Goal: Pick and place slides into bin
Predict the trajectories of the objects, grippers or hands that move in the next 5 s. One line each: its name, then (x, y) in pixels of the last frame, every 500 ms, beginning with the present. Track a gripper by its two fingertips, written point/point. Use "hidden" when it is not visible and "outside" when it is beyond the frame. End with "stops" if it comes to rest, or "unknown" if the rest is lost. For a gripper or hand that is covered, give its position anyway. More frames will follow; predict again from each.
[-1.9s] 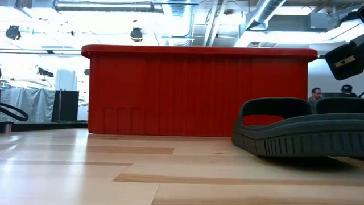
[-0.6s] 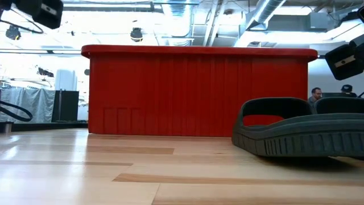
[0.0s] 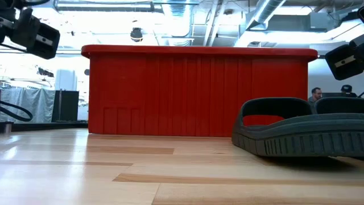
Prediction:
robot's right gripper: outside outside outside outside outside outside/(360, 18) outside outside outside outside outside

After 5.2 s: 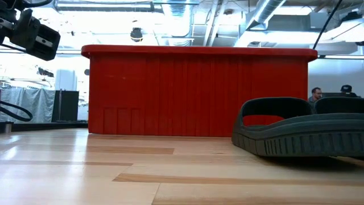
black slide sandal: (357, 124) (357, 124) (357, 124) (357, 122) (357, 121) (359, 122) (358, 114) (352, 71) (293, 27) (211, 1) (202, 10)

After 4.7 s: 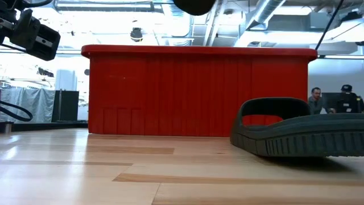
black slide sandal: (195, 1) (207, 16) (221, 48) hidden hidden hidden hidden hidden hidden hidden hidden
robot's right gripper: outside outside (222, 33)/(222, 33) (225, 56)/(225, 56) (228, 79)/(228, 79) (235, 94)/(235, 94) (244, 99)/(244, 99) (242, 100)/(242, 100) (239, 101)/(239, 101) (245, 111)/(245, 111) (246, 112)/(245, 111)

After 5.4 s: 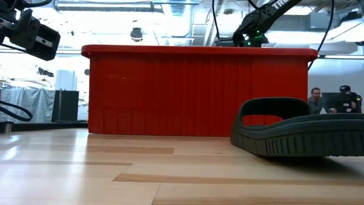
robot's right gripper: (246, 112)/(245, 111) (245, 112)/(243, 111) (243, 100)/(241, 99) (231, 60)/(230, 59) (242, 7)/(240, 9) outside outside outside outside/(351, 46) (363, 57)/(326, 64) outside/(332, 71)

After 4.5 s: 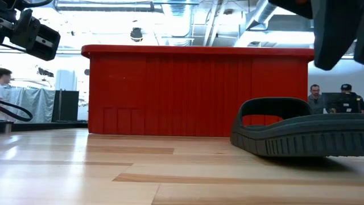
black slide sandal: (301, 130) (301, 130) (301, 131) (301, 135) (301, 137) (303, 114) (291, 57) (243, 24) (216, 3) (206, 3) (209, 10)
robot's right gripper: (363, 57)/(326, 64) outside/(332, 71) outside/(347, 115) (351, 144)/(324, 138) (342, 197)/(338, 194) (344, 105)/(344, 105) outside outside outside outside outside

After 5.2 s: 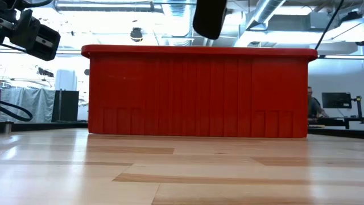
black slide sandal: (210, 13) (211, 36) (215, 55) (222, 52) hidden hidden hidden hidden hidden hidden hidden
robot's right gripper: outside (213, 15)/(213, 15) (210, 52)/(210, 52) (212, 72)/(212, 72) (213, 84)/(213, 84) (211, 84)/(211, 84) (210, 100)/(210, 100) (213, 111)/(212, 111) (215, 111)/(213, 111) (209, 93)/(208, 94) (201, 44)/(201, 46)

